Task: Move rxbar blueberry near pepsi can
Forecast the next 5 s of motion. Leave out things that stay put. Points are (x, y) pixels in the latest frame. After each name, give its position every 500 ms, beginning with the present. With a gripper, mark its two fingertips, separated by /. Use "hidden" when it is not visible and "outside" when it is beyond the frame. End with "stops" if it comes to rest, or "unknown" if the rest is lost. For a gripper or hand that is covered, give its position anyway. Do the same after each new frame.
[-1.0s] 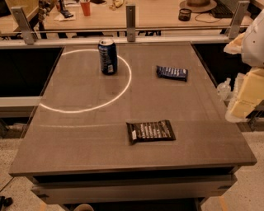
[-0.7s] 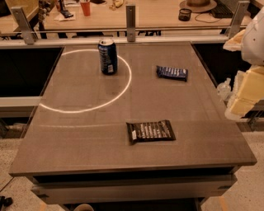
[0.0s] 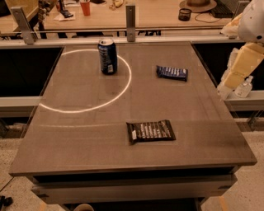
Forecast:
robot gripper: (220, 92)/(222, 32) (215, 78)/(222, 33) (203, 78)/(209, 44) (201, 81)/(208, 47) (196, 86)/(204, 54) (190, 89)/(197, 58) (184, 90)/(189, 59) (179, 91)/(184, 60) (175, 89)/(181, 58) (172, 86)/(177, 62) (172, 81)/(174, 65)

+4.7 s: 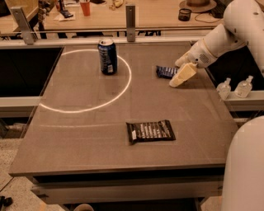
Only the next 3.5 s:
blue rxbar blueberry snack bar: (172, 73) (172, 74) (171, 72) (168, 68) (162, 69) (154, 71) (145, 68) (136, 66)
robot gripper: (172, 84)/(176, 63) (172, 80)/(174, 66) (171, 76)/(172, 65) (168, 73)/(170, 62) (162, 74)/(165, 63) (154, 75)/(157, 65) (145, 73)/(148, 63) (136, 70)/(139, 60)

